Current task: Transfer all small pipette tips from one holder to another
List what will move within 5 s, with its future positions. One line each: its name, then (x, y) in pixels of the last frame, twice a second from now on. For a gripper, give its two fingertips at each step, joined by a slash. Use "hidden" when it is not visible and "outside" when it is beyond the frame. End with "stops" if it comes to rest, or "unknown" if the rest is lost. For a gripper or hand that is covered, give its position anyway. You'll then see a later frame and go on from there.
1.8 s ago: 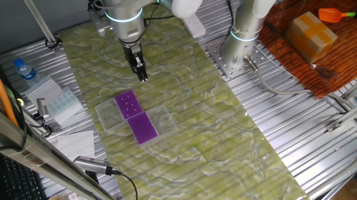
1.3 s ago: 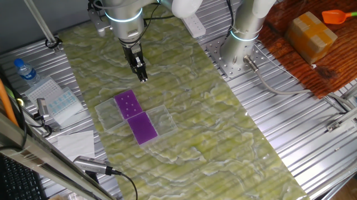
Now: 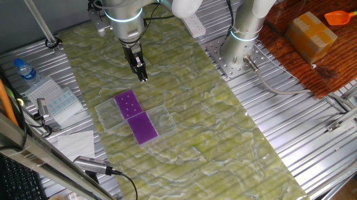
orange toy shovel with green handle: (346, 17) (347, 17) (347, 17) (347, 17) (346, 17) (346, 17) (345, 19) (346, 23) stops
gripper: (143, 81)/(133, 63) (143, 81)/(133, 63) (142, 79)/(134, 68) (137, 76)/(136, 75) (128, 83)/(128, 83) (126, 88)/(126, 88) (128, 93)/(127, 93) (129, 96)/(127, 93) (129, 97)/(127, 94) stops

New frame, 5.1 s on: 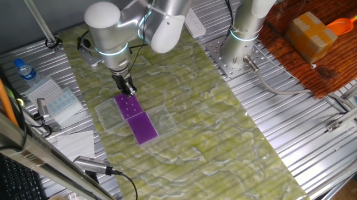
small clear pipette tip: (128, 95) (128, 95) (128, 95) (128, 95) (128, 95) (128, 95) (135, 101) (139, 104) (142, 107) (144, 110) (146, 112)
orange toy shovel with green handle: (347, 23) (345, 21) (345, 21) (345, 20) (343, 19) (340, 18) (339, 19) (338, 20) (338, 20) stops
gripper: (129, 96)/(128, 96) (127, 91)/(127, 91) (128, 91)/(127, 90) (127, 95)/(127, 95) (127, 95)/(126, 95) (127, 95)/(126, 95) (131, 99)/(131, 99) (136, 105)/(135, 104) (138, 108)/(137, 107) (139, 109)/(139, 109) (141, 111)/(140, 111)

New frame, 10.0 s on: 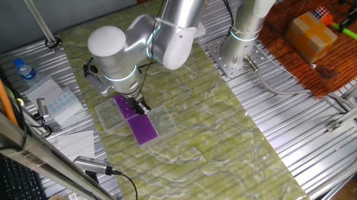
small clear pipette tip: (138, 108) (138, 108) (138, 108) (138, 108) (138, 108) (138, 108) (138, 108) (139, 109) (142, 111) (146, 114) (148, 117)
orange toy shovel with green handle: (336, 26) (336, 31) (336, 32) (337, 34) (337, 34) (337, 34) (337, 35) (336, 40) stops
gripper: (143, 114)/(142, 114) (143, 115)/(142, 113) (140, 107)/(137, 105) (138, 107)/(135, 105) (138, 109)/(134, 106) (138, 110)/(134, 108) (138, 111)/(134, 108) (136, 110)/(136, 109) (136, 107)/(136, 107) (140, 110)/(140, 110) (145, 116)/(145, 116)

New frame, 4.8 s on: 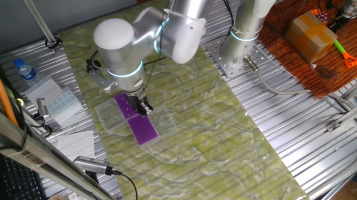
gripper: (143, 114)/(143, 114) (145, 117)/(145, 117) (145, 119)/(144, 118) (145, 119)/(144, 119) (145, 119)/(145, 118) (146, 119)/(145, 119) (146, 119)/(146, 119) (146, 119)/(142, 116) (139, 108)/(134, 105) (135, 104)/(131, 102) (135, 105)/(131, 104)

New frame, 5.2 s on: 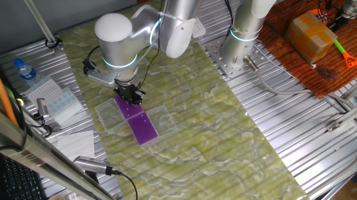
gripper: (135, 105)/(131, 104) (135, 106)/(131, 104) (135, 106)/(131, 104) (135, 106)/(131, 104) (135, 106)/(131, 104) (133, 101)/(133, 101) (132, 100)/(132, 100) (134, 98)/(133, 98) (132, 99)/(132, 99) (132, 100)/(132, 100) (132, 102)/(132, 101)

